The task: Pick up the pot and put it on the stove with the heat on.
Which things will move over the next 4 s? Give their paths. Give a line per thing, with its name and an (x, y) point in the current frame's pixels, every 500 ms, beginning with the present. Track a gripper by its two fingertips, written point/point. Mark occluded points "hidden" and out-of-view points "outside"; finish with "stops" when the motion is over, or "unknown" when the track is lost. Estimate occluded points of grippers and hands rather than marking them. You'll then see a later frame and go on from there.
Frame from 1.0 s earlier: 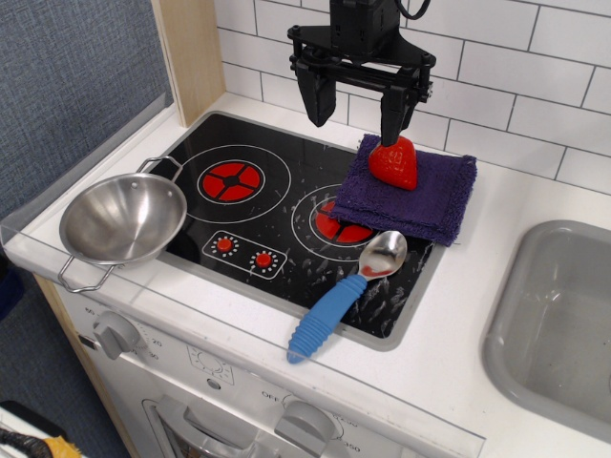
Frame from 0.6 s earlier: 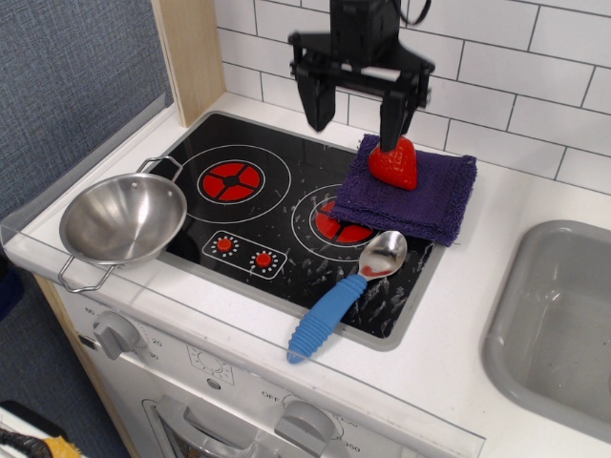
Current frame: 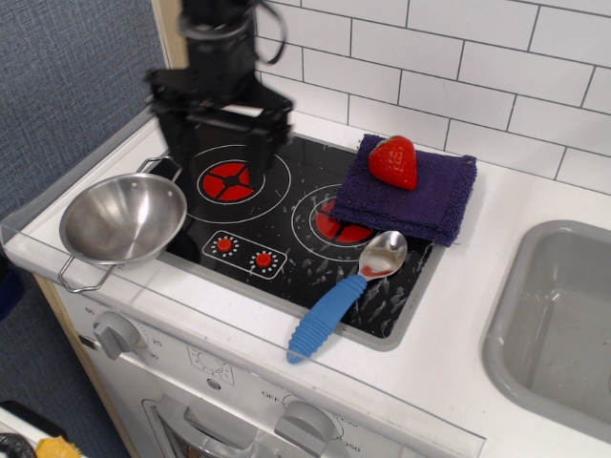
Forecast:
silver metal pot: (123, 220) (123, 220) (125, 220) (146, 201) (194, 150) (219, 123) (214, 127) (220, 128) (228, 128)
black robot gripper: (182, 166)/(256, 186) (145, 222)/(214, 237) (159, 243)/(211, 256) (182, 213)/(208, 222) (230, 154)/(246, 161) (253, 128)/(267, 134) (247, 133)/(262, 138) (253, 123)/(285, 132) (262, 106)/(322, 119)

